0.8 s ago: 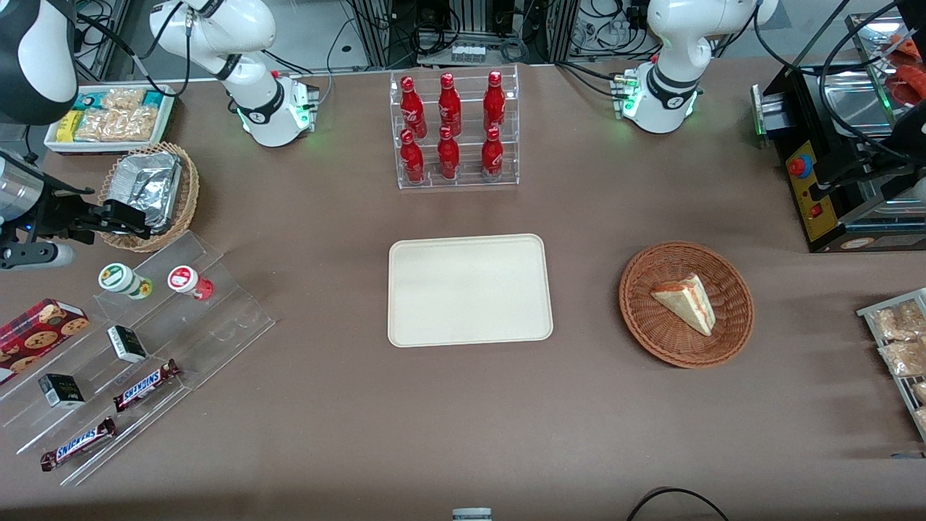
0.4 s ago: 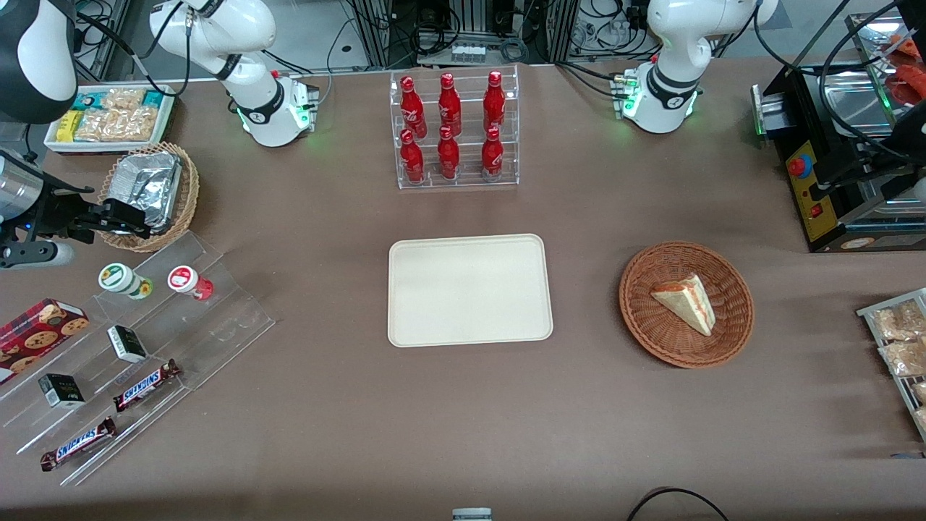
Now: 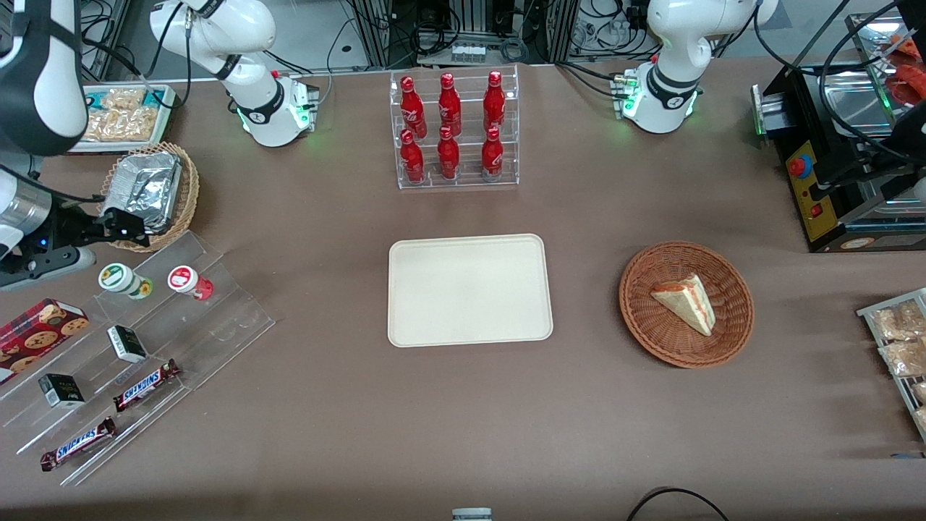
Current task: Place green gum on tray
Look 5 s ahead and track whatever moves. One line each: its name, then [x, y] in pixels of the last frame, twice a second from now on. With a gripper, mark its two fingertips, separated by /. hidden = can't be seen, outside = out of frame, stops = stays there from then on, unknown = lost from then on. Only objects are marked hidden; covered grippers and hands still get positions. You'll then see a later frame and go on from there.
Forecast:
green gum bottle: [124, 281] [124, 281] [124, 281] [124, 281] [122, 282] [176, 283] [237, 284] [331, 285] hidden hidden hidden
gripper: [96, 260]/[145, 244] [73, 280]/[117, 252] [90, 286]/[131, 258] [105, 287]/[138, 265] [107, 287]/[132, 270] [120, 287]/[146, 270] [224, 285]/[250, 271] [325, 282]/[351, 274] [402, 287]/[427, 283] [439, 289]/[463, 287] [447, 288]/[471, 287]

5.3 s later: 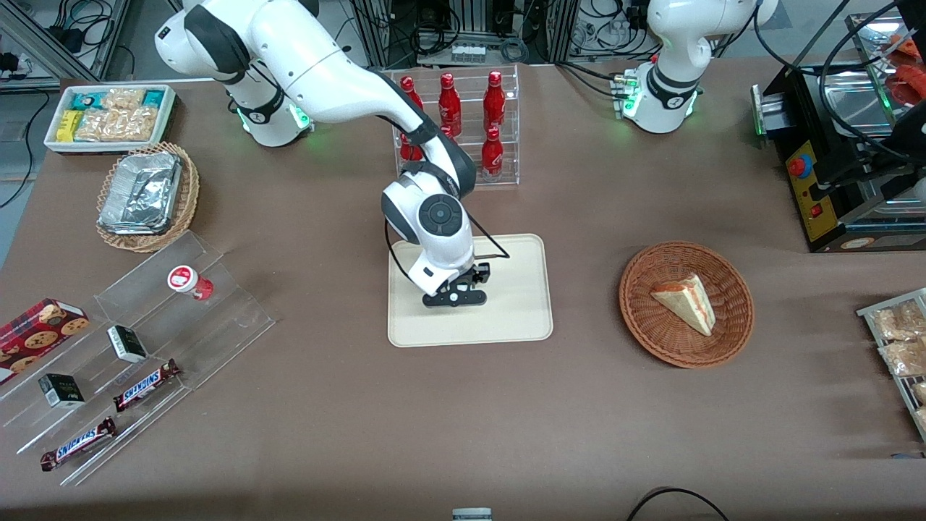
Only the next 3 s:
gripper: [449, 287]/[472, 286] [449, 289]/[484, 286] [447, 292]/[485, 287] [441, 293]/[479, 286] [404, 288]/[446, 280] [317, 306]/[361, 292] [229, 319]/[277, 308]

